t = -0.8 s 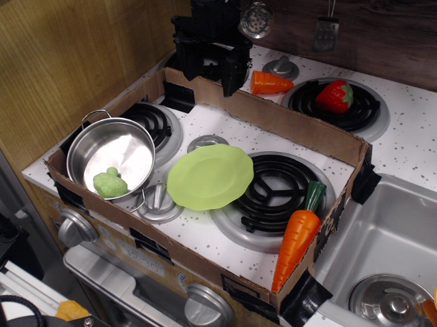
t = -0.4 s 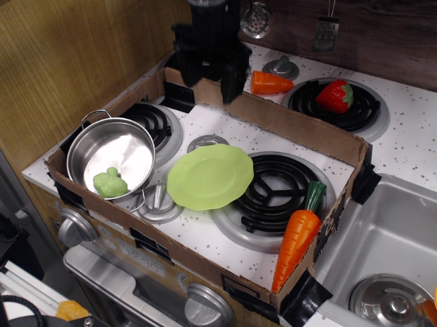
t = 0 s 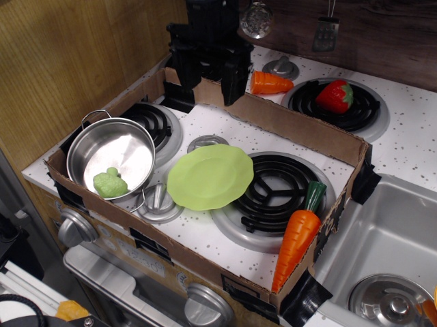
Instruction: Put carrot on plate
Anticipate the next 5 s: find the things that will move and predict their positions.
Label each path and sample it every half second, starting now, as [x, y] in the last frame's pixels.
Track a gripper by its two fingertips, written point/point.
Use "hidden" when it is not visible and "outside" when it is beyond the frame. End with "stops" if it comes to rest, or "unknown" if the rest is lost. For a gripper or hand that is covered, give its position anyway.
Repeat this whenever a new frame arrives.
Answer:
orange toy carrot with green stem: [298, 236] [298, 236] [298, 236] [298, 236] [298, 236] [296, 236] [290, 232] [281, 204] [255, 161] [235, 150] [235, 159]
black robot gripper: [188, 89]/[228, 106] [218, 124]/[263, 139] [249, 158]/[297, 172] [261, 165]/[310, 178] [274, 186]/[323, 199] [284, 199]/[333, 214] [296, 198]/[330, 208] [299, 170]/[323, 178] [278, 133]/[300, 142] [260, 129]/[280, 139] [259, 137]/[279, 148]

